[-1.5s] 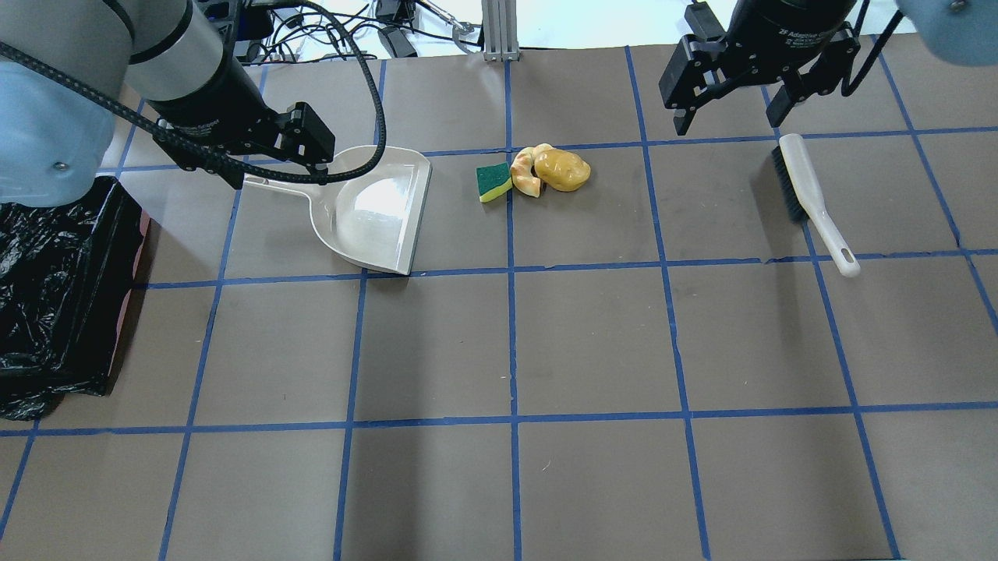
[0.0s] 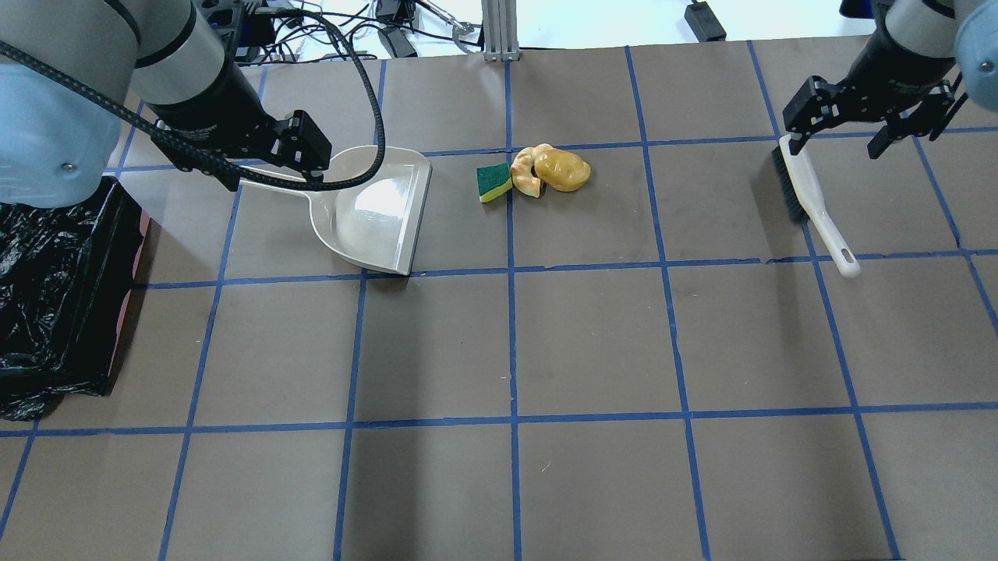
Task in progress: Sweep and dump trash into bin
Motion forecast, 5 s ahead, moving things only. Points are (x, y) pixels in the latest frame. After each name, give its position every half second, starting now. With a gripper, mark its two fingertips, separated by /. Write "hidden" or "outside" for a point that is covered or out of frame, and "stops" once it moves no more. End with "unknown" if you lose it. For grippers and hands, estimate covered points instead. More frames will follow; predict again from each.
white hand brush with black bristles: (811, 199) (811, 199) (811, 199) (811, 199) (811, 199) (811, 199) (812, 199) (814, 198) (807, 189) (763, 168) (714, 157)
robot's left gripper: (243, 187)/(319, 185) (274, 213)/(342, 211) (292, 198)/(347, 212) (276, 156)/(311, 192) (293, 158)/(305, 201) (272, 151)/(271, 198) (281, 147)/(277, 195) (278, 173)/(273, 215) (272, 169)/(269, 211) (273, 167)/(270, 210) (276, 179)/(274, 200)
robot's right gripper: (795, 148)/(869, 152) (837, 176)/(903, 178) (831, 202)/(889, 204) (810, 221)/(866, 223) (807, 235)/(857, 237) (813, 242)/(847, 243) (822, 244)/(838, 244) (821, 244)/(837, 245) (820, 236)/(836, 237) (769, 213)/(785, 212) (726, 201)/(741, 200)

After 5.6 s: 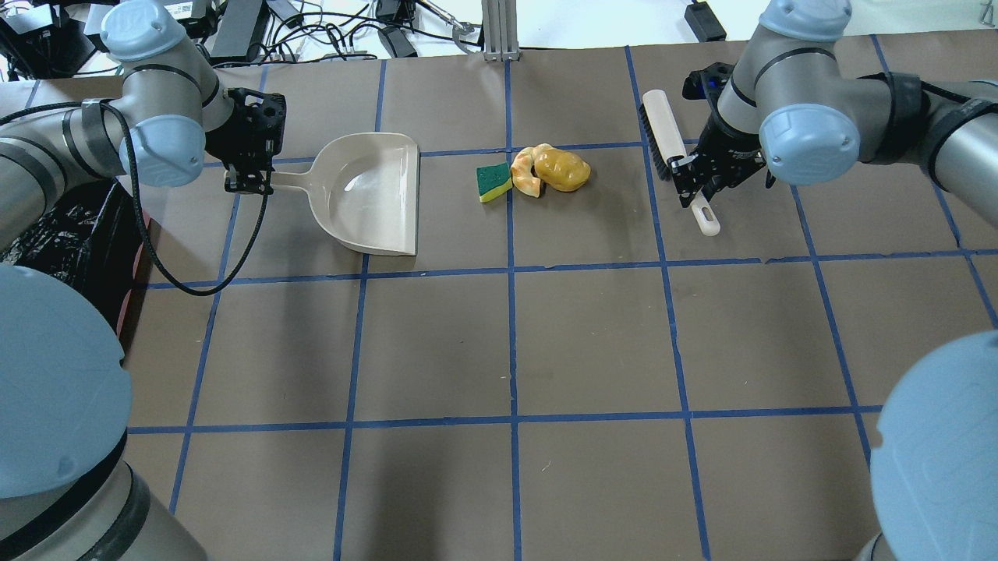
white hand brush with black bristles: (675, 157) (651, 158) (627, 164) (605, 168) (592, 175) (574, 182) (545, 190) (516, 197) (488, 204) (458, 208) (429, 212)
green and yellow sponge: (494, 182) (494, 182) (494, 182) (494, 182) (493, 182) (483, 181) (460, 185) (436, 189) (413, 193) (391, 191) (369, 189)
pale croissant: (529, 170) (529, 170) (529, 170) (529, 170) (526, 170) (518, 170) (493, 173) (468, 176) (442, 179) (420, 181) (397, 183)
yellow-orange potato: (563, 170) (563, 170) (563, 170) (561, 170) (555, 170) (541, 175) (513, 180) (485, 185) (457, 190) hidden hidden
robot's right gripper: (685, 203)/(700, 201) (650, 202)/(666, 202) (627, 206)/(643, 205) (605, 209)/(621, 209) (590, 217)/(606, 217) (573, 224)/(588, 225) (549, 231)/(564, 231) (512, 239)/(527, 239) (486, 250)/(501, 251) (451, 257)/(467, 259) (406, 259)/(422, 263)

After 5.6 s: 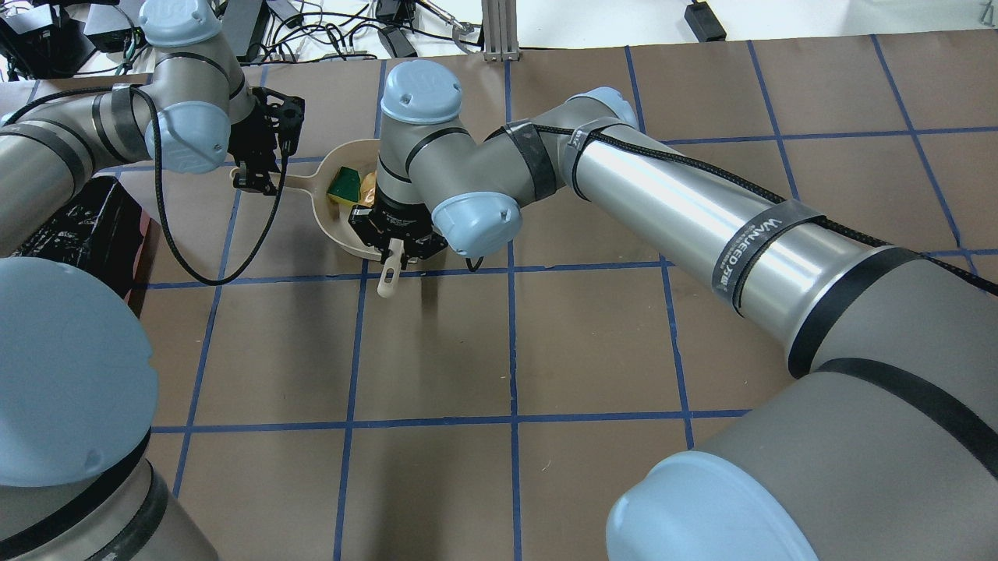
beige dustpan: (357, 196) (360, 196) (367, 195) (376, 190) (370, 168) (353, 143) (268, 148) (132, 188) (25, 214) (3, 226) (3, 237)
white hand brush with black bristles: (396, 217) (444, 186) (539, 151) (644, 121) (723, 134) (785, 157) (801, 170) (800, 179) (798, 183) (798, 193) (799, 199)
green and yellow sponge: (345, 187) (346, 188) (353, 187) (362, 182) (356, 163) (337, 141) (255, 147) (119, 181) (20, 199) hidden hidden
pale croissant: (373, 185) (384, 180) (394, 177) (406, 171) (399, 147) (381, 118) (299, 120) (168, 153) (54, 175) hidden hidden
yellow-orange potato: hidden (391, 210) (397, 208) (406, 203) (387, 187) (351, 170) (262, 176) (121, 215) (13, 241) hidden hidden
robot's left gripper: (276, 180)/(273, 196) (277, 181)/(274, 196) (278, 181)/(274, 197) (292, 181)/(290, 197) (303, 171)/(301, 187) (274, 163)/(274, 179) (170, 177)/(168, 194) (21, 208)/(17, 226) outside outside outside
robot's right gripper: (387, 260)/(403, 264) (433, 230)/(450, 233) (504, 207)/(521, 208) (637, 168)/(655, 169) (759, 168)/(777, 169) (808, 199)/(825, 199) (808, 211)/(824, 211) (805, 220)/(821, 220) (805, 222)/(821, 223) (800, 221)/(828, 222) (796, 214)/(835, 216)

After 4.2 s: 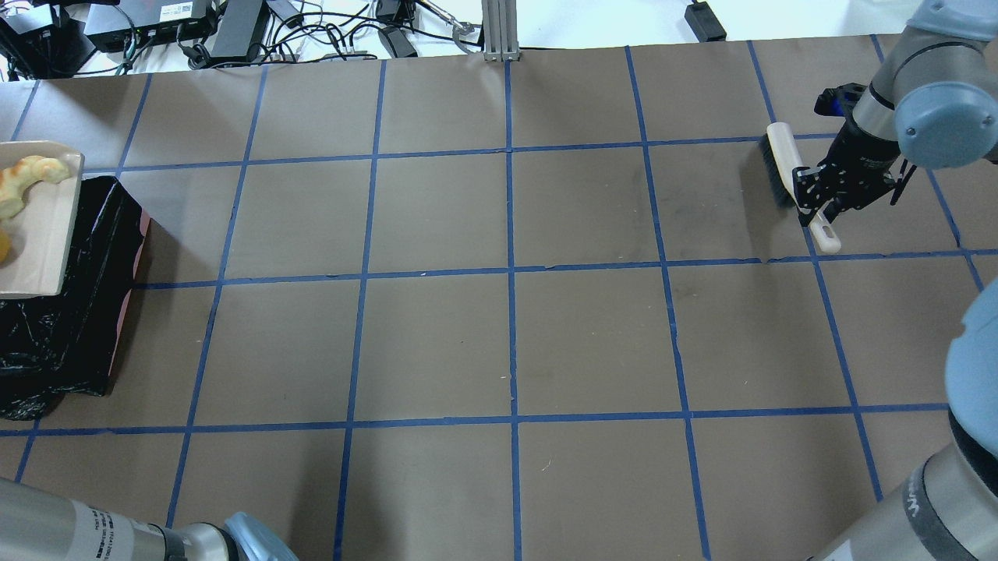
beige dustpan: (5, 220) (2, 230) (3, 241) (4, 245) (3, 231) (3, 224) (3, 212) (5, 202) (21, 197) (117, 198) (243, 188)
pale croissant: (25, 181) hidden hidden (19, 238) (42, 254) hidden hidden hidden hidden hidden hidden
yellow-orange potato: (0, 245) hidden hidden (50, 324) stops
robot's left gripper: outside outside outside outside outside outside outside outside outside (6, 141)/outside (157, 153)/(145, 170)
robot's right gripper: (804, 223)/(821, 223) (797, 220)/(831, 222) (797, 205)/(841, 206) (767, 156)/(833, 152) (722, 138)/(798, 133) (725, 132)/(806, 122) stops

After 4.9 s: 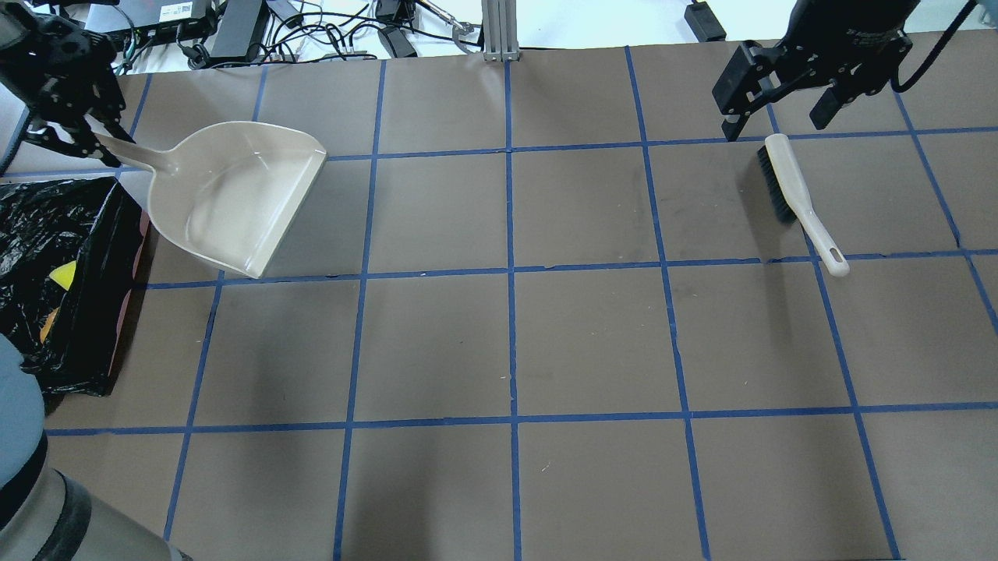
beige dustpan: (223, 190) (292, 183) (346, 180) (355, 186) stops
robot's left gripper: (125, 149)/(112, 166) (215, 154)/(208, 170) (266, 163)/(261, 178) (273, 164)/(268, 179) (271, 168)/(265, 183) (274, 173)/(270, 188) (273, 175)/(268, 189) (273, 176)/(269, 191) (273, 177)/(269, 194) (262, 164)/(258, 185) (234, 136)/(242, 159)

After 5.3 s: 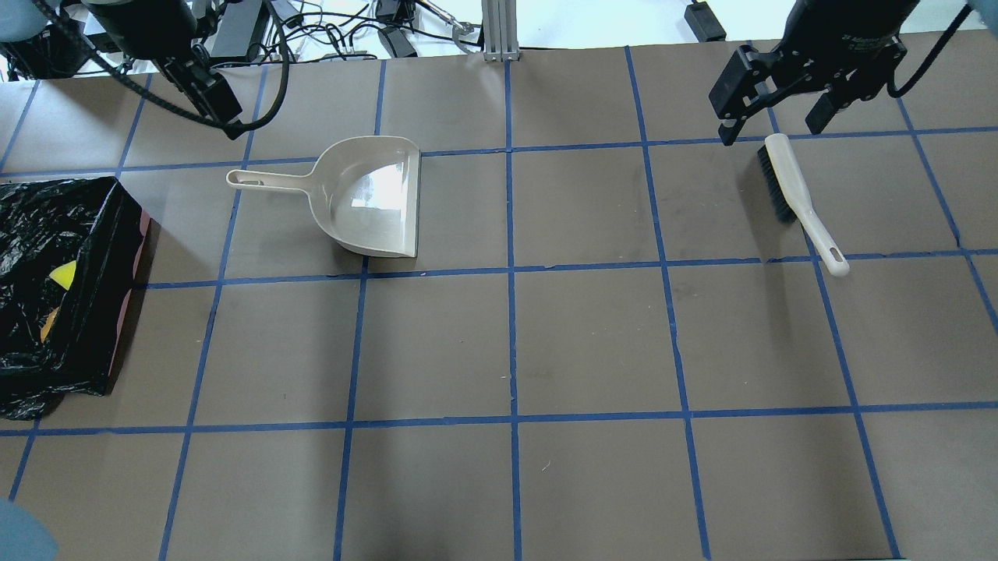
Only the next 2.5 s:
robot's left gripper: (214, 117)/(240, 138) (171, 131)/(250, 138) (185, 192)/(267, 191) (179, 187)/(263, 185) (192, 185)/(274, 183) (211, 184)/(290, 182)

